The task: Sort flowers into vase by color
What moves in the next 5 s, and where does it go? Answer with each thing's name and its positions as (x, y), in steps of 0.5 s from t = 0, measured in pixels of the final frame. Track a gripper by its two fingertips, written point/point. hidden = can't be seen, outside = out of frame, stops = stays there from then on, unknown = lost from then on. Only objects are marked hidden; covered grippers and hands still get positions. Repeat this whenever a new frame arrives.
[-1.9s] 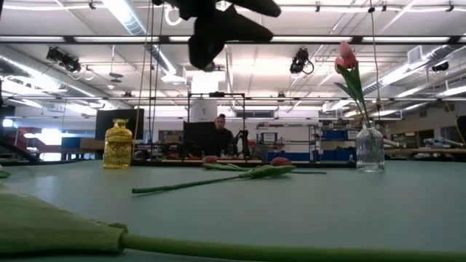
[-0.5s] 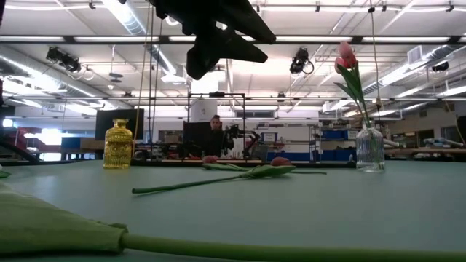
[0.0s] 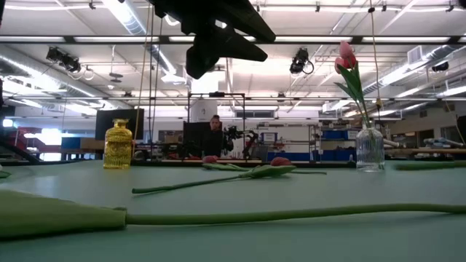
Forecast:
bright red-pink tulip: (437, 165) hidden (263, 33) (240, 31) (226, 42) (217, 45) (249, 30) (273, 17) (275, 15) (306, 23) (338, 32)
robot's left gripper: (266, 58)/(273, 40) outside outside outside outside (281, 1)/(281, 1) outside outside outside outside (273, 20)/(279, 8)
robot's right gripper: outside outside outside outside outside outside outside outside outside outside (314, 26)/(315, 26)

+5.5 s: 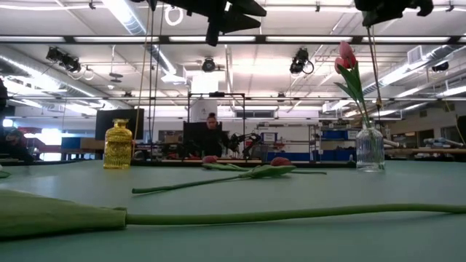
clear ribbed glass vase: (370, 148) (370, 148) (370, 148) (369, 148) (361, 148) (343, 152) (330, 159) stops
light pink tulip: (358, 93) (358, 93) (358, 93) (354, 93) (338, 99) (299, 127) (285, 160) (285, 160) (285, 160) (279, 159) (268, 154)
pink tulip: (355, 100) (355, 100) (355, 100) (355, 97) (346, 92) (303, 127) (268, 164) (268, 164) (268, 164) (265, 164) (260, 157)
bright red-pink tulip: (370, 40) (365, 56) (359, 74) (363, 81) (356, 83) (311, 110) (294, 152) (294, 152) (294, 152) (293, 156) (285, 156)
mauve tulip with broad leaf: (232, 176) (232, 176) (232, 176) (232, 176) (232, 176) (228, 177) (213, 180) (213, 180) (213, 180) (211, 179) (210, 176)
robot's left gripper: (260, 24)/(266, 14) (260, 26)/(265, 16) (259, 28)/(265, 18) (248, 55)/(255, 45) (244, 93)/(251, 84) (252, 90)/(260, 80) (239, 102)/(248, 94) (205, 124)/(213, 119) (205, 125)/(213, 120) (205, 126)/(213, 121) (198, 129)/(207, 125)
robot's right gripper: (363, 25)/(363, 25) (361, 45)/(361, 45) (353, 60)/(355, 60) (357, 93)/(369, 98) (369, 99)/(383, 107) (368, 75)/(380, 82) (331, 86)/(334, 92) (315, 131)/(305, 129) (318, 163)/(300, 155) (312, 168)/(304, 164) (305, 160)/(300, 159)

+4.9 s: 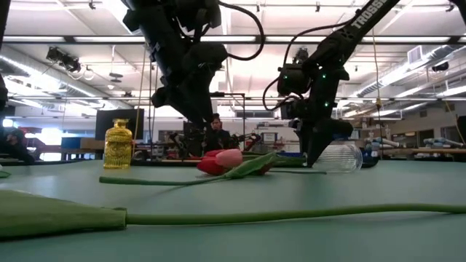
clear ribbed glass vase: (335, 158) (324, 151) (316, 140) (309, 128) (341, 148) (348, 148) (350, 148) stops
light pink tulip: (271, 159) (258, 133) (272, 105) (293, 76) (325, 100) (332, 100) (335, 101) (338, 102) stops
pink tulip: (262, 162) (251, 135) (269, 107) (295, 79) (328, 98) (335, 98) (338, 99) (342, 99) stops
bright red-pink tulip: (291, 162) (258, 135) (272, 107) (297, 79) (331, 99) (339, 99) (342, 99) (345, 99) stops
robot's left gripper: (202, 127)/(211, 123) (188, 122)/(197, 117) (182, 63)/(190, 55) (177, 53)/(186, 45) (177, 57)/(185, 50) (177, 57)/(185, 50) (177, 57)/(185, 50) (177, 59)/(185, 53) (179, 60)/(187, 54) (208, 97)/(218, 90) (214, 154)/(228, 148)
robot's right gripper: (307, 165)/(301, 163) (295, 139)/(292, 140) (280, 102)/(278, 105) (302, 104)/(304, 107) (335, 127)/(339, 129) (343, 129)/(348, 130) (342, 124)/(352, 130) (345, 128)/(358, 133) (356, 125)/(371, 130) (352, 111)/(369, 121) (343, 90)/(357, 104)

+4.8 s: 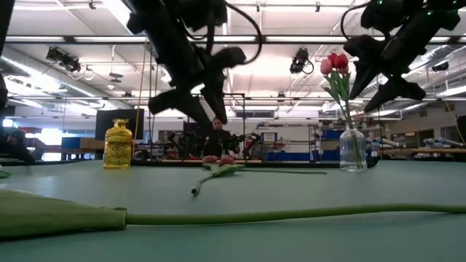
mauve tulip with broad leaf: (216, 172) (216, 172) (219, 167) (221, 160) (193, 77) (143, 61) (133, 58) (127, 56) (126, 67) (124, 97) (116, 108)
robot's left gripper: (212, 130)/(226, 124) (206, 175)/(226, 170) (212, 183)/(220, 182) (217, 163)/(218, 163) (193, 79)/(193, 78) (145, 60)/(145, 60) (133, 48)/(133, 48) (130, 50)/(130, 50) (130, 55)/(130, 55) (122, 85)/(131, 84) (97, 84)/(113, 83)
robot's right gripper: (349, 100)/(364, 112) (335, 74)/(347, 91) (330, 61)/(338, 80) (304, 71)/(312, 89) (307, 72)/(315, 90) (296, 72)/(305, 88) (286, 70)/(294, 85) (285, 77)/(293, 90) (276, 80)/(284, 94) (277, 99)/(284, 108) (252, 142)/(259, 143)

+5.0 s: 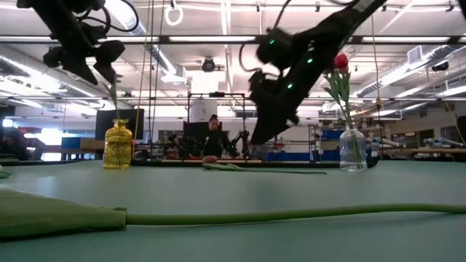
mauve tulip with slim leaves: (251, 168) (251, 168) (256, 169) (256, 169) (256, 169) (225, 112) (210, 45) (205, 24) (205, 23) (209, 28) (186, 35)
robot's left gripper: (97, 84)/(113, 83) (97, 86)/(112, 83) (100, 78)/(115, 75) (99, 80)/(114, 77) (101, 83)/(114, 78) (122, 66)/(131, 55) (157, 30)/(162, 14) (186, 14)/outside (201, 22)/(204, 4) (203, 17)/(204, 13) (191, 37)/(191, 36)
robot's right gripper: (252, 142)/(259, 143) (254, 167)/(259, 168) (257, 165)/(262, 166) (256, 170)/(261, 171) (262, 177)/(262, 177) (227, 120)/(227, 120) (210, 39)/(210, 39) (201, 16)/(201, 16) (203, 19)/(203, 19) (203, 21)/(203, 21) (209, 43)/(215, 52)

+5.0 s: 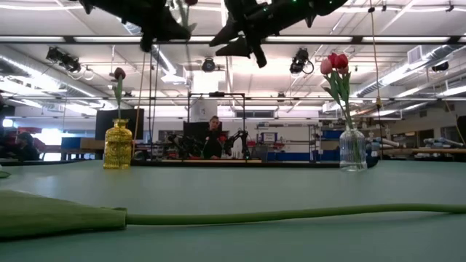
mauve tulip with slim leaves: (186, 35) (149, 49) (123, 48) (126, 73) (129, 97) (132, 101) stops
robot's left gripper: (191, 37)/(191, 36) (151, 52)/(151, 51) (125, 48)/(125, 48) (122, 64)/(124, 64) (108, 83)/(122, 82) (76, 71)/(91, 68) (44, 110)/(67, 103) (21, 138)/(53, 130) outside/(26, 140) outside outside
robot's right gripper: (209, 43)/(215, 52) (210, 48)/(216, 57) (210, 48)/(216, 57) (211, 49)/(217, 58) (213, 57)/(219, 67) (219, 57)/(223, 67) (236, 65)/(242, 74) (238, 60)/(243, 70) (242, 62)/(247, 72) (243, 64)/(246, 73) (249, 71)/(253, 79)

